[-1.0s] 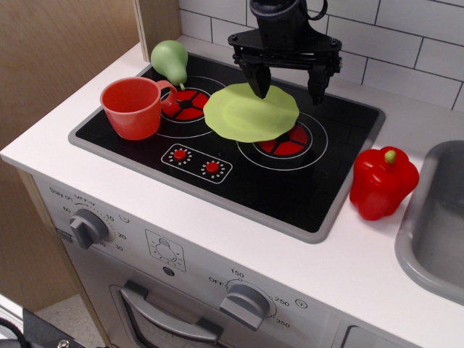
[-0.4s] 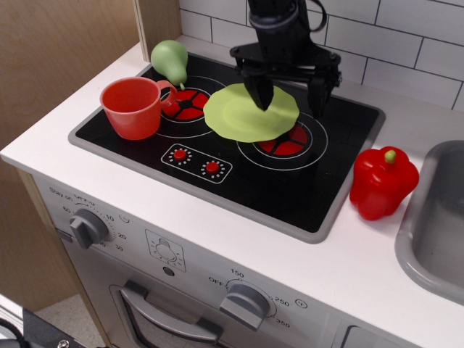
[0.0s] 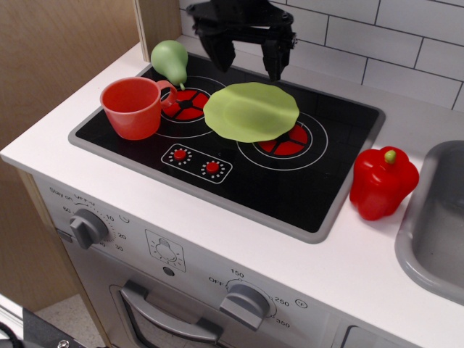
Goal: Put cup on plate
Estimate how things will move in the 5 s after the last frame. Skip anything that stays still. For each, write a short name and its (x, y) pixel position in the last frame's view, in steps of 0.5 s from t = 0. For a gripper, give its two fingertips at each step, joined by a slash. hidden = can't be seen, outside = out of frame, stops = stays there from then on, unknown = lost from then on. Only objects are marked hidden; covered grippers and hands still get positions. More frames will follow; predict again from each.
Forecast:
red cup: (136, 107) (136, 107) (136, 107) (136, 107) (136, 107) (136, 112) (136, 120) (156, 117) (187, 109) (207, 92) (224, 101)
black robot gripper: (225, 72)/(276, 80) (182, 64)/(224, 80) (148, 70)/(184, 88) (150, 80)/(187, 98) (152, 89)/(190, 108) (158, 98)/(188, 113) (166, 107)/(181, 115) (175, 102)/(189, 107) (186, 91)/(201, 92) (191, 78)/(203, 75) (197, 94)/(209, 88)

